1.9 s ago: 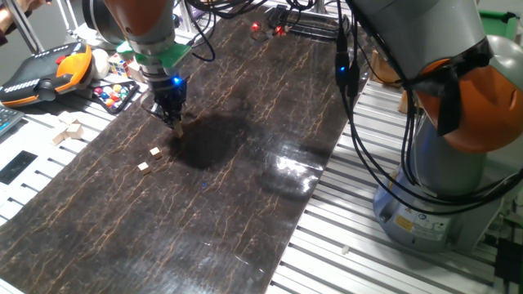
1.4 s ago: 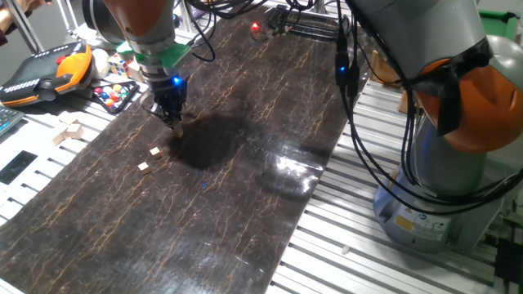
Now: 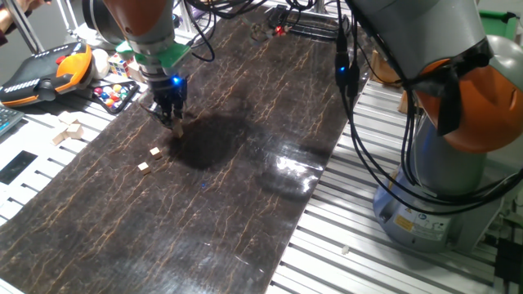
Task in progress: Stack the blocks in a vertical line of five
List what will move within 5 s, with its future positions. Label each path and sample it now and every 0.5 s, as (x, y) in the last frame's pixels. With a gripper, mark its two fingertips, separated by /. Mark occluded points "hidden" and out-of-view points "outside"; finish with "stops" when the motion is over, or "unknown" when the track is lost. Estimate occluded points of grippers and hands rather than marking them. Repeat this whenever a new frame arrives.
gripper: (169, 127)/(177, 118) (166, 123)/(174, 113) (159, 121)/(168, 111) (153, 128)/(162, 119) (149, 140)/(159, 131) (146, 147)/(157, 138) (147, 151)/(158, 143) (149, 156)/(161, 148) (149, 157)/(161, 150) stops

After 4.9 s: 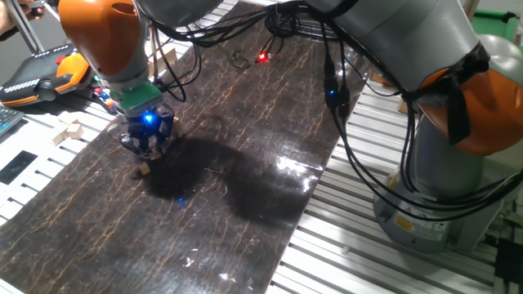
small wooden cube: (155, 153) (153, 142) (154, 130) (159, 120) (165, 116) (168, 116) (171, 116) stops
gripper: (152, 156)/(158, 152) (151, 147)/(157, 143) (152, 134)/(158, 130) (157, 125)/(162, 120) (163, 119)/(168, 114) (167, 117)/(172, 112) stops

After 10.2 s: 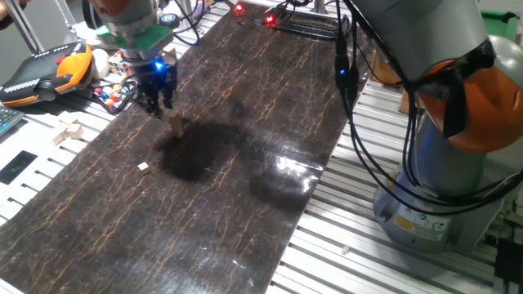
small wooden cube: (144, 168) (144, 168) (144, 168) (144, 168) (144, 168) (144, 168) (144, 168) (144, 168) (144, 168) (145, 165) (145, 151)
gripper: (160, 116)/(169, 108) (153, 122)/(161, 115) (147, 141)/(155, 134) (143, 154)/(152, 147) (140, 163)/(150, 156) (139, 166)/(150, 160) (138, 168)/(151, 161) (138, 171)/(151, 163) (140, 171)/(150, 165) (142, 170)/(148, 166) (143, 161)/(149, 157)

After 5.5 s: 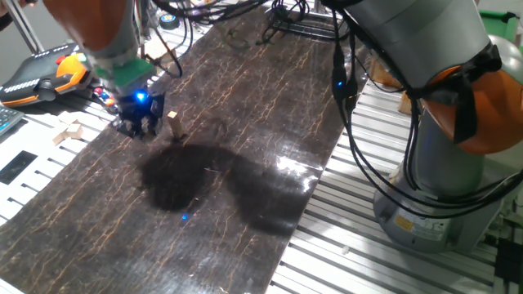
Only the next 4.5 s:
small wooden cube: (145, 136) (150, 123) (156, 111) (163, 109) (168, 109) (170, 109) stops
gripper: (146, 140)/(152, 135) (151, 125)/(156, 120) (157, 115)/(162, 110) (163, 111)/(168, 106) (167, 111)/(171, 106) stops

